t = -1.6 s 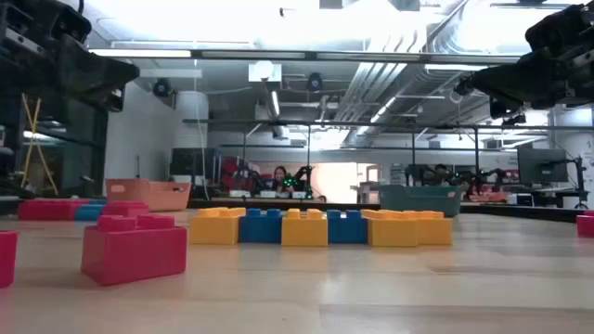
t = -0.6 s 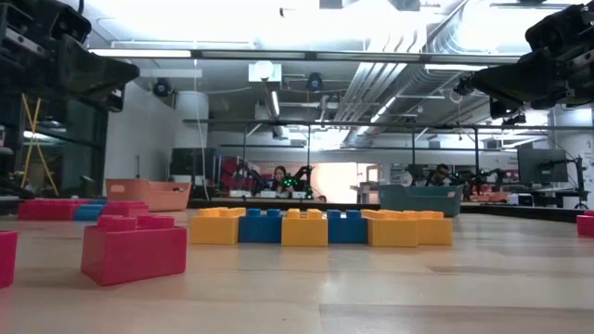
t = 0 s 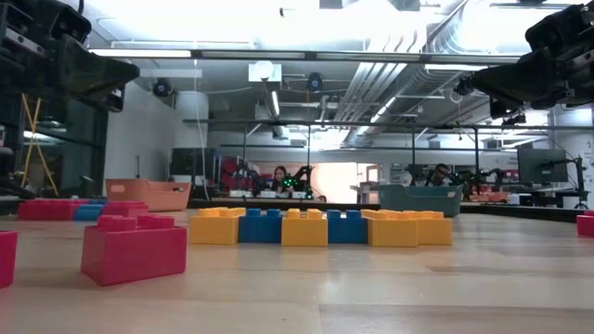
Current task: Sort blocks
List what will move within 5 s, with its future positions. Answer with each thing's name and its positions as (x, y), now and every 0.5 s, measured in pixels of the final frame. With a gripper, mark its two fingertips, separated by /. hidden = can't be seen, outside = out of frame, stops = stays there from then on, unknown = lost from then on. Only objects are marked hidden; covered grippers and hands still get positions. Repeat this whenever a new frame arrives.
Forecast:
robot's right gripper: (469, 85)/(469, 85) (469, 85)/(469, 85) (469, 85)/(469, 85) (469, 85)/(469, 85) (469, 85)/(469, 85) (469, 85)/(469, 85) (469, 85)/(469, 85) (469, 85)/(469, 85) (469, 85)/(469, 85) (469, 85)/(469, 85) outside

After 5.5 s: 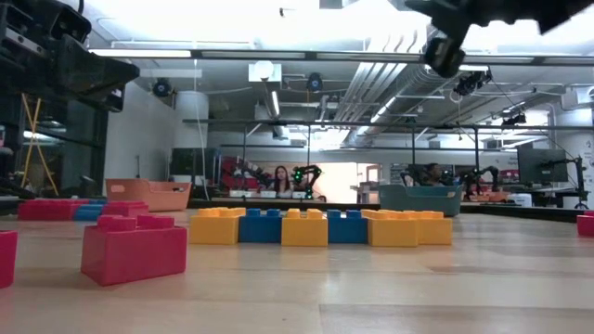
yellow block: (428, 228) (428, 228) (428, 228) (419, 193) (412, 140) (422, 140) hidden hidden hidden hidden hidden
robot's right gripper: outside/(402, 2) (411, 102)/(396, 122) (424, 220)/(410, 220) (417, 235)/(415, 234) (404, 119)/(404, 119) (423, 153)/(424, 152) (407, 152)/(422, 156) (531, 134)/(533, 133) (579, 169)/outside outside outside

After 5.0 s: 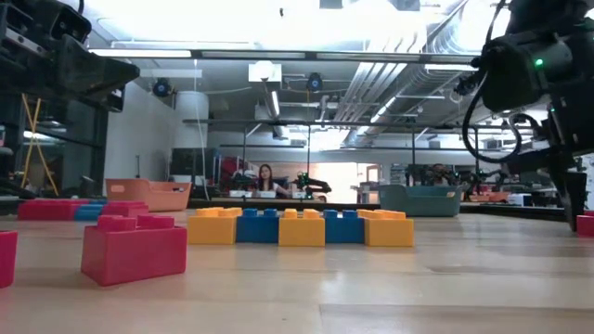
red block: (592, 225) (588, 225) (575, 226) (573, 227) stops
robot's right gripper: outside (585, 236)/outside (586, 228)/outside outside outside outside (478, 85)/(478, 85) (416, 138)/(416, 138) (412, 172)/(416, 173) (385, 140)/(400, 150) (374, 116)/(404, 141)

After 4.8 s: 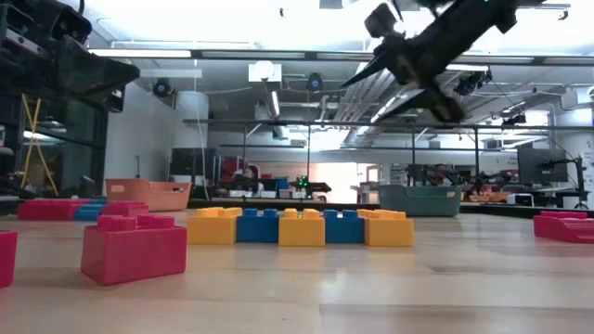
long yellow block: (386, 228) (386, 228) (386, 228) (401, 229) (440, 233) (447, 226) (434, 192) (420, 158) hidden hidden hidden
robot's right gripper: (355, 103)/(373, 123) (371, 143)/(407, 158) (349, 199)/(386, 203) (404, 221)/(442, 218) (441, 228)/(491, 225) (443, 240)/(451, 239) (415, 78)/(415, 78) (422, 157)/(422, 157) (405, 168)/(419, 167) (298, 66)/(314, 89) (224, 98)/(262, 121)

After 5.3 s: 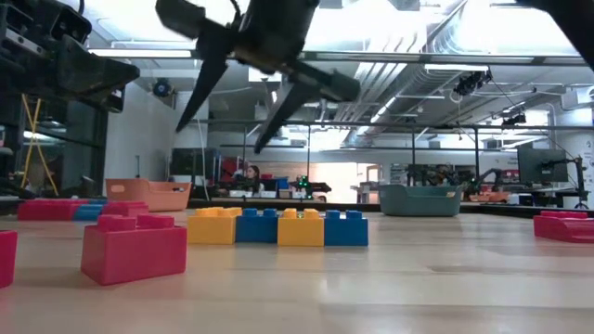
long yellow block: (214, 226) (214, 226) (213, 226) (215, 225) (248, 198) (352, 109) (419, 163) (421, 184) (420, 194) stops
long yellow block: (301, 228) (301, 228) (301, 228) (305, 228) (321, 228) stops
blue block: (258, 226) (257, 227) (255, 229) (258, 229) (278, 229) stops
blue block: (346, 229) (346, 229) (346, 229) (350, 229) (364, 228) stops
robot's right gripper: (209, 137)/(252, 152) (206, 211)/(251, 219) (198, 216)/(250, 225) (197, 226)/(243, 234) (229, 188)/(232, 188) (373, 119)/(373, 119) (434, 171)/(434, 171) (419, 180)/(424, 181) (370, 133)/(389, 143) (324, 106)/(361, 133) (296, 179)/(343, 187)

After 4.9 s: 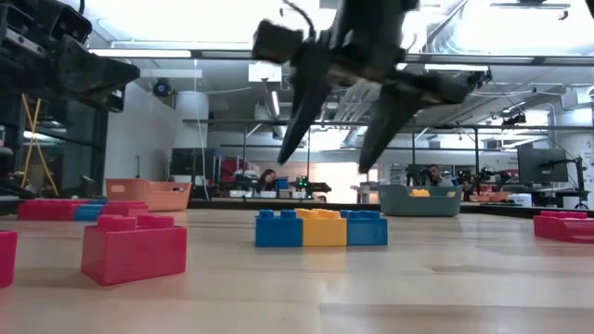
long yellow block: (321, 228) (321, 228) (303, 185) (398, 131) (428, 171) (415, 176) (416, 192) stops
robot's right gripper: (308, 165)/(355, 175) (297, 240)/(343, 242) (299, 185)/(300, 185) (395, 139)/(395, 138) (418, 168)/(418, 168) (400, 162)/(409, 164) (342, 85)/(350, 98) outside outside outside outside/(4, 192)

